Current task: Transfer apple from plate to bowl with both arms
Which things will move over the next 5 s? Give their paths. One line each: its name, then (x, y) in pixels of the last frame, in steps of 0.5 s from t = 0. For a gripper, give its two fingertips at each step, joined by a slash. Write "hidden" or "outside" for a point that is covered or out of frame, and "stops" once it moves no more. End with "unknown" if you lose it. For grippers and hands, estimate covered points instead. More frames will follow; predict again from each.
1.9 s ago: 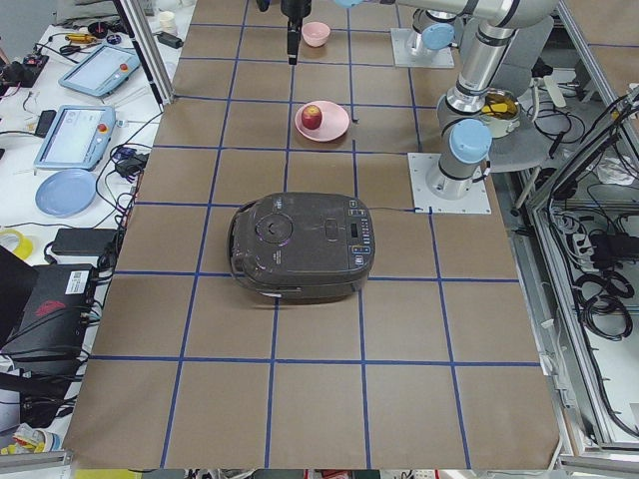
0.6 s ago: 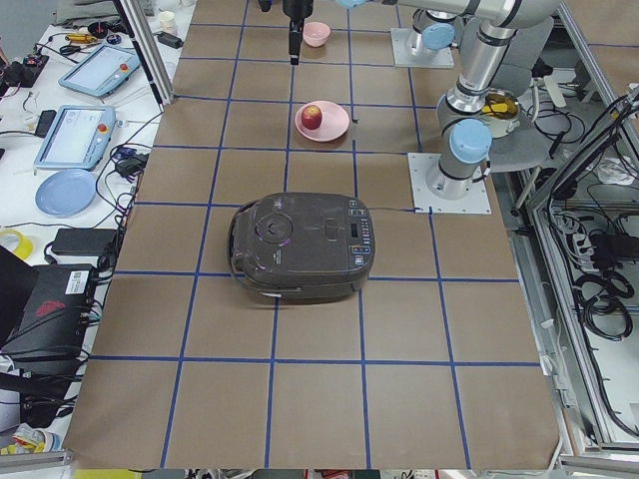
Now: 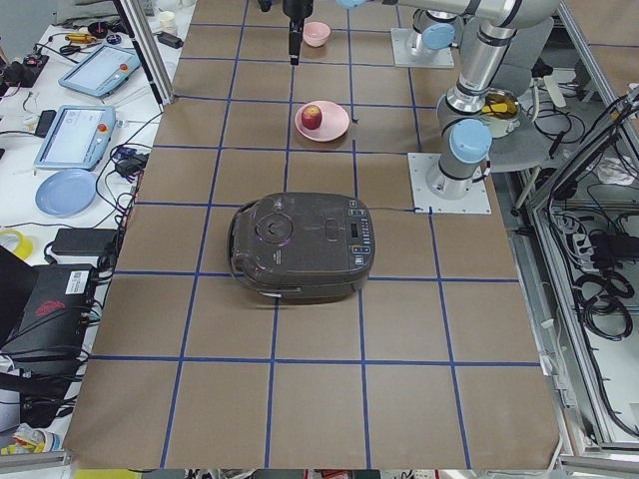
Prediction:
red apple: (312, 117) (312, 117) (312, 117) (312, 117) (312, 117) (312, 117) (312, 117) (311, 116) (308, 112) (304, 108) (299, 99)
left gripper: (295, 65)/(295, 57) (294, 67)/(294, 58) (294, 68)/(294, 59) (295, 75)/(295, 65) (304, 97)/(304, 87) (311, 119)/(311, 109) (310, 121)/(310, 111) (309, 122)/(309, 113) (306, 118)/(306, 109) (302, 113)/(302, 104) (297, 104)/(297, 95)
right gripper: outside outside outside outside outside (307, 14)/(307, 8) (310, 22)/(310, 16) (312, 31)/(312, 25) (311, 38)/(311, 32) (311, 45)/(311, 39) (311, 53)/(311, 47)

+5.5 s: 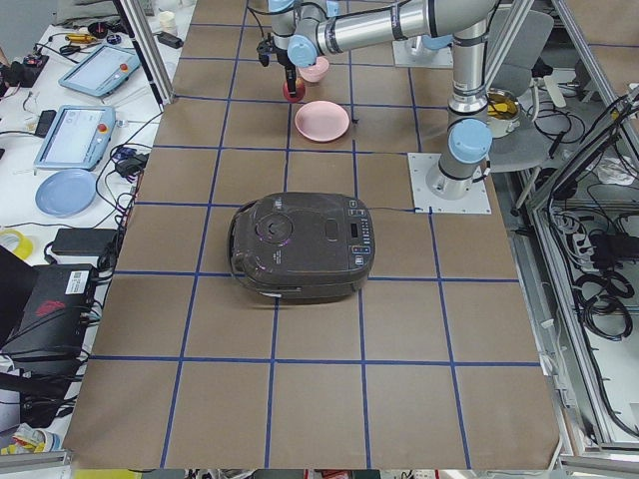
red apple: (294, 91) (300, 85) (306, 78) (310, 73) stops
left gripper: (293, 96)/(293, 87) (301, 89)/(300, 81) (309, 82)/(308, 74) (315, 76)/(313, 69) (321, 70)/(318, 64) (319, 69)/(317, 63) (317, 67)/(315, 60) (315, 50)/(315, 42) (311, 52)/(311, 44) (307, 59)/(307, 51) (302, 65)/(302, 57)
right gripper: (312, 61)/(312, 55) (298, 45)/(298, 39) (285, 31)/(285, 24) outside outside outside outside outside outside outside outside

